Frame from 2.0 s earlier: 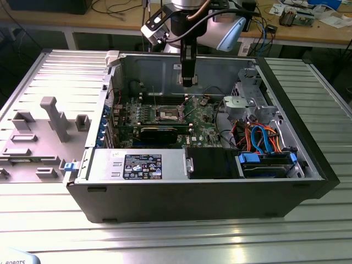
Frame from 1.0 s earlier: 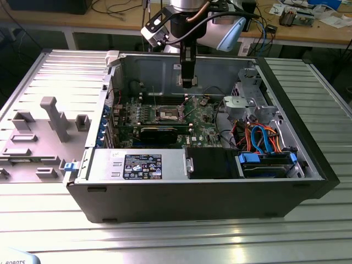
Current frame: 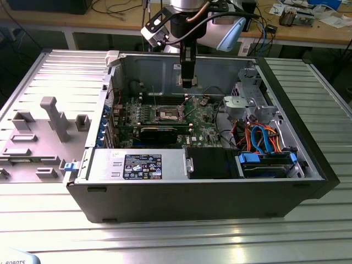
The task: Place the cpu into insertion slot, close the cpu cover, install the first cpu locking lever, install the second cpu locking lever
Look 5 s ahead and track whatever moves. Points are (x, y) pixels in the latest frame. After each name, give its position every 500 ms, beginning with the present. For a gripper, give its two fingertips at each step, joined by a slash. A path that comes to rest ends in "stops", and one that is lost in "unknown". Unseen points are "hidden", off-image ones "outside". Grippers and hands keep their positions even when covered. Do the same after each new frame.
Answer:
silver square CPU: (188, 81) (185, 82) (183, 83) (182, 83) (181, 85) (180, 86) (178, 87) (177, 87) (176, 88) (175, 90) (174, 91)
gripper: (187, 86)/(187, 76) (186, 87)/(186, 76) (183, 88)/(183, 77) (181, 89)/(181, 78) (181, 89)/(181, 79) (179, 92)/(179, 81) (178, 92)/(178, 81) (177, 93)/(177, 82) (176, 94)/(176, 83) (176, 95)/(175, 84) (174, 96)/(174, 85)

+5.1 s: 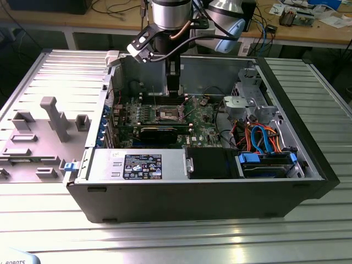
silver square CPU: (174, 91) (173, 92) (172, 94) (172, 96) (172, 100) (172, 102) (171, 104) (171, 106) stops
gripper: (174, 96)/(174, 86) (173, 98)/(173, 87) (172, 99)/(172, 88) (172, 102)/(172, 91) (172, 105)/(171, 95) (172, 108)/(171, 97) (172, 110)/(171, 100) (171, 112)/(171, 101) stops

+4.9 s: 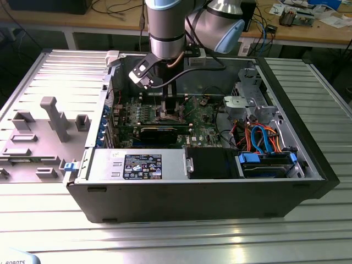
gripper: (171, 113)/(170, 102) (170, 115)/(169, 105) (169, 117)/(169, 107) (169, 119)/(169, 108) stops

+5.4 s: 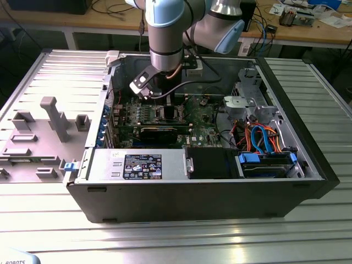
gripper: (169, 121)/(168, 109) (169, 120)/(168, 108) (169, 119)/(168, 107) (169, 117)/(168, 105) (168, 114)/(167, 102) (168, 113)/(167, 101) (167, 111)/(167, 105) (167, 108)/(167, 108) stops

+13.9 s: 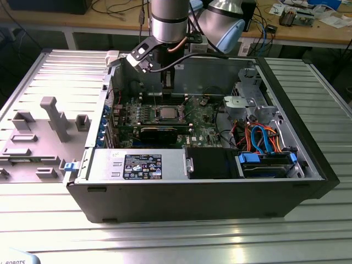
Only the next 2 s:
gripper: (166, 98)/(166, 98) (166, 98)/(166, 98) (168, 98)/(168, 98) (171, 98)/(171, 98) (174, 98)/(174, 98)

